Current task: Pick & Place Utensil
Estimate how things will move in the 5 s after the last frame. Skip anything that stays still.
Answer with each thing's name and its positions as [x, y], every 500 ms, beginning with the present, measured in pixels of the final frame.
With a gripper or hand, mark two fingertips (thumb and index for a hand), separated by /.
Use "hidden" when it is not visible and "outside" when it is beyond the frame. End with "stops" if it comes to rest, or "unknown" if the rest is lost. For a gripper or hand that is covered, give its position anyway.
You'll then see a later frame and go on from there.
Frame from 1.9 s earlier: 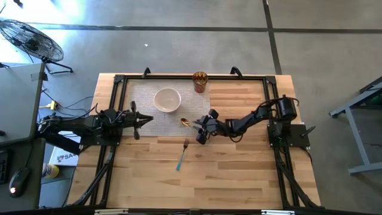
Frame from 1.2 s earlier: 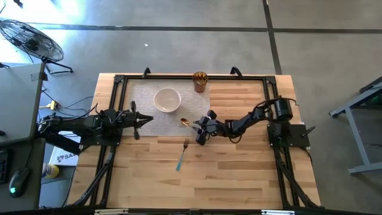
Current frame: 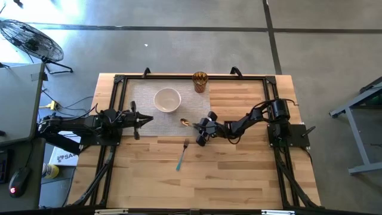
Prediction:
gold spoon with green handle: [193, 125] [186, 124] [180, 122] [173, 115] [169, 105] [172, 104] stops
robot's right gripper: [195, 127]/[195, 126] [194, 126]/[195, 126] [189, 126]/[189, 125] [175, 116]/[175, 116] [169, 104]/[169, 103] [172, 103]/[173, 102] [171, 102]/[172, 100] [166, 130]/[167, 125] [171, 168]/[170, 162] [177, 165]/[176, 160] [187, 167]/[186, 161]

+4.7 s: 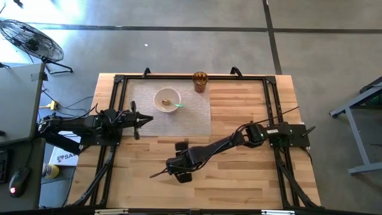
fork with blue handle: [183, 155] [191, 155] [199, 155] [200, 153] [200, 153] [200, 153] [200, 153] [200, 153] [200, 152] [197, 152] [186, 145]
robot's right gripper: [181, 165]/[180, 160] [191, 167]/[191, 161] [202, 163]/[201, 157] [208, 155]/[208, 150] [221, 145]/[223, 140] [202, 154]/[203, 148] [197, 153]/[199, 148] [196, 155]/[198, 150] [197, 152]/[197, 151] [195, 151]/[195, 150] [183, 146]/[183, 145]

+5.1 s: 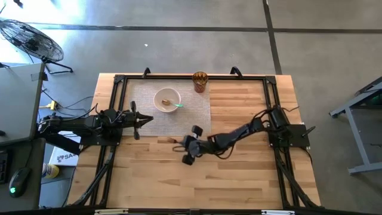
fork with blue handle: [184, 144] [180, 125] [175, 106] [174, 100] stops
robot's right gripper: [180, 143]/[180, 143] [175, 126]/[175, 125] [173, 109]/[173, 108] [170, 101]/[171, 101] [171, 101]/[172, 101] [173, 103]/[173, 102] [172, 103]/[173, 101] [178, 106]/[178, 105] [184, 142]/[184, 142] [196, 165]/[196, 165] [208, 161]/[208, 161]

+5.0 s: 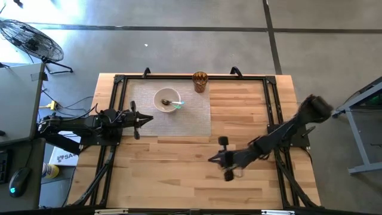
robot's right gripper: [208, 161]/[208, 161] [226, 125]/[226, 125] [241, 111]/[241, 111] [240, 120]/[240, 120] [238, 118]/[238, 117] [238, 128]/[238, 127] stops

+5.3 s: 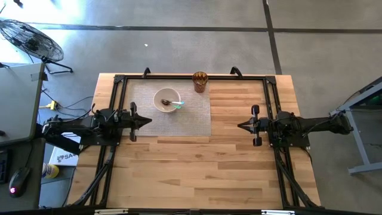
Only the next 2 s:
human hand: outside [27, 189]/[8, 180] [27, 189]/[16, 180] [28, 188]/[18, 178] [28, 187]/[18, 177]

